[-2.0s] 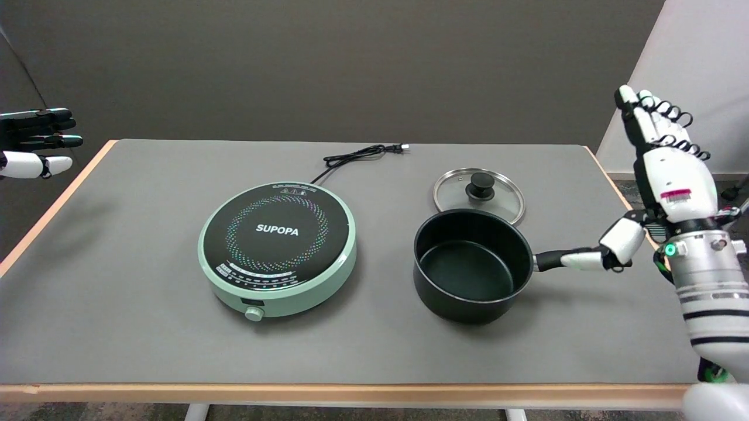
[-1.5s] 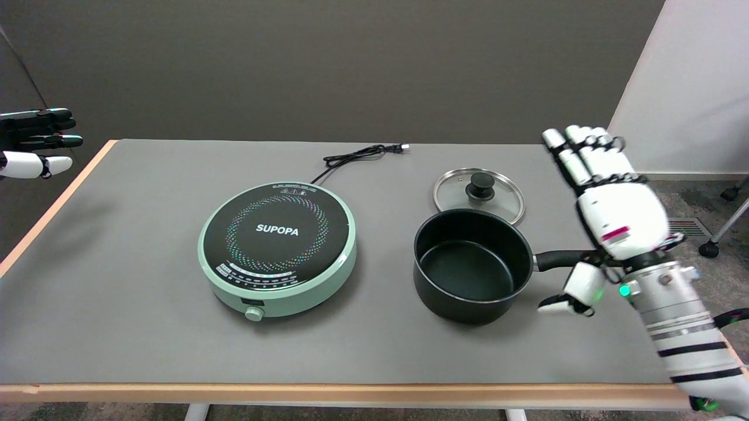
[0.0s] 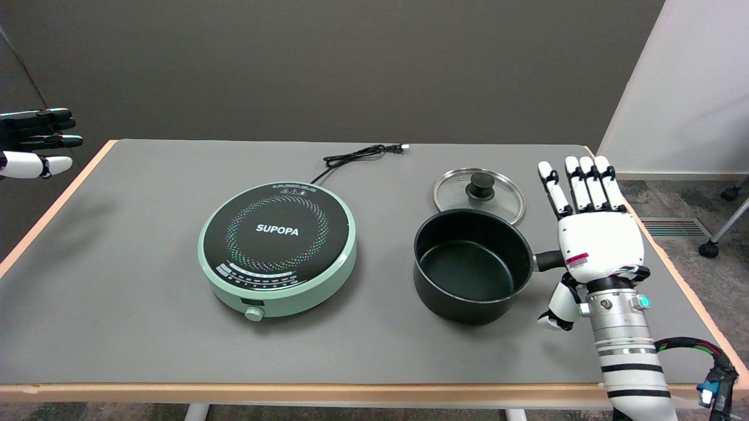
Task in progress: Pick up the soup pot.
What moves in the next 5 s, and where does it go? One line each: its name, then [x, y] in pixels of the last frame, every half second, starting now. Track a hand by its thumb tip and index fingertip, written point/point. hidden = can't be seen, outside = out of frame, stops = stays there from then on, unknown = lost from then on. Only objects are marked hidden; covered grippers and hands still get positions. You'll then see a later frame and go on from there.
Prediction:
right robot hand: [541, 322]/[543, 166] [536, 334]/[541, 186] [538, 330]/[544, 185] [545, 322]/[553, 184] [543, 312]/[550, 186] [541, 309]/[554, 187] [540, 313]/[551, 189] [538, 317]/[549, 192] [555, 305]/[551, 188] [557, 304]/[549, 191] [556, 303]/[550, 217]

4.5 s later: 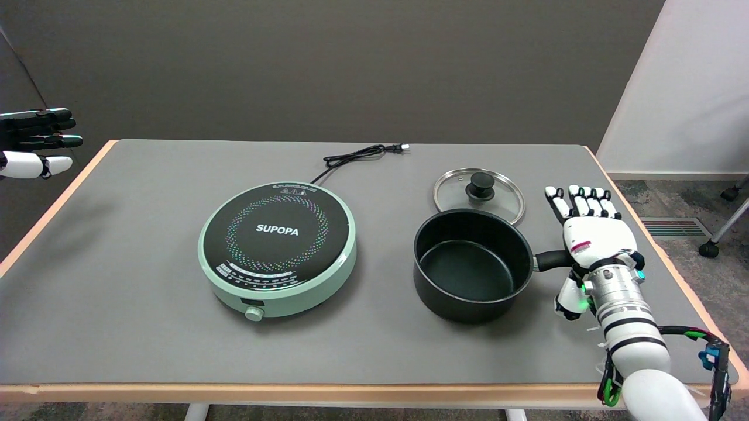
black soup pot: [482, 265] [482, 265] [482, 265] [482, 265] [482, 265] [482, 264] [482, 261] [484, 261] [485, 253] [480, 231] [469, 183]
right robot hand: [557, 304]/[549, 191] [556, 303]/[550, 217] [553, 301]/[555, 243] [552, 294]/[559, 251] [549, 282]/[563, 259] [552, 276]/[564, 261] [551, 272]/[564, 262] [551, 272]/[565, 262] [552, 266]/[566, 258] [548, 244]/[562, 236] [537, 196]/[552, 188]

